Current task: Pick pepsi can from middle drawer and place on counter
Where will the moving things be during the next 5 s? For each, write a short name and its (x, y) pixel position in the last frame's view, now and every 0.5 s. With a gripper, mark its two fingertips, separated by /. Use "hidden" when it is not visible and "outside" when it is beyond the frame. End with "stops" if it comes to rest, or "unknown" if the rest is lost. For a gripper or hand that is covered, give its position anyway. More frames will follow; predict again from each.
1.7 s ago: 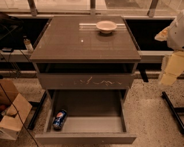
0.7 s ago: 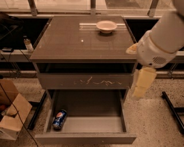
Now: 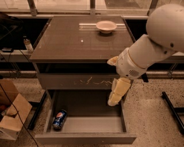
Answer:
robot gripper: (111, 105)/(108, 62) (110, 104)/(107, 62) (99, 108)/(99, 68) (85, 113)/(88, 78) (71, 117)/(78, 86) (69, 118)/(75, 89) (67, 120)/(73, 92) (65, 121)/(70, 94) (63, 122)/(69, 96) (61, 123)/(68, 98) (59, 125)/(66, 101)

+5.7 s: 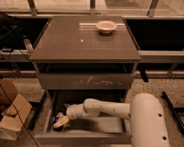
blue pepsi can: (60, 119) (60, 119) (59, 119) (58, 120) (57, 120) (57, 121) (60, 120) (65, 120) (70, 117) (70, 113) (70, 112)
robot gripper: (55, 127)/(64, 105) (55, 127)/(66, 106) (54, 129)/(65, 108) (52, 129)/(63, 109) (50, 128)/(61, 110) (50, 129)/(59, 111) (55, 125)/(60, 111) (61, 117)/(65, 109) (67, 109)/(69, 106) (68, 107)/(68, 104) (69, 106)/(69, 103)

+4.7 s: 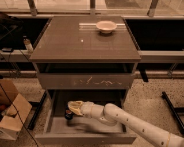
blue pepsi can: (69, 112) (70, 112) (73, 114) (74, 116) (74, 116) (74, 116) (75, 116) (74, 116) (74, 116) (74, 115) (73, 114)
robot gripper: (69, 107)/(68, 103) (69, 106)/(69, 103) (69, 108)/(68, 105) (67, 111)/(68, 106) (64, 117)/(70, 103) (62, 123)/(73, 100) (63, 123)/(75, 98) (65, 122)/(76, 97) (68, 123)/(78, 97) (71, 124)/(79, 98) (70, 124)/(78, 102)

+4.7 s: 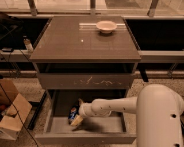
blue pepsi can: (74, 115) (73, 114) (72, 114) (72, 113) (73, 108) (75, 98) (76, 85) (76, 74) (70, 64) (62, 52) (53, 40)
robot gripper: (72, 125)/(79, 99) (70, 123)/(77, 103) (69, 123)/(76, 104) (68, 122)/(76, 103) (69, 117)/(78, 98) (72, 108)/(81, 89) (75, 96)/(80, 73) (79, 88)/(78, 60) (73, 78)/(72, 49) (62, 65)/(63, 38) (50, 52)/(55, 26)

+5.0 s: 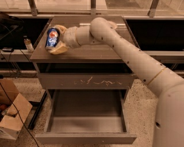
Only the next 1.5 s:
blue pepsi can: (53, 40) (53, 34) (53, 33) (52, 37)
robot gripper: (50, 52)/(55, 26) (49, 45)/(58, 24) (49, 43)/(59, 23) (49, 48)/(59, 23)

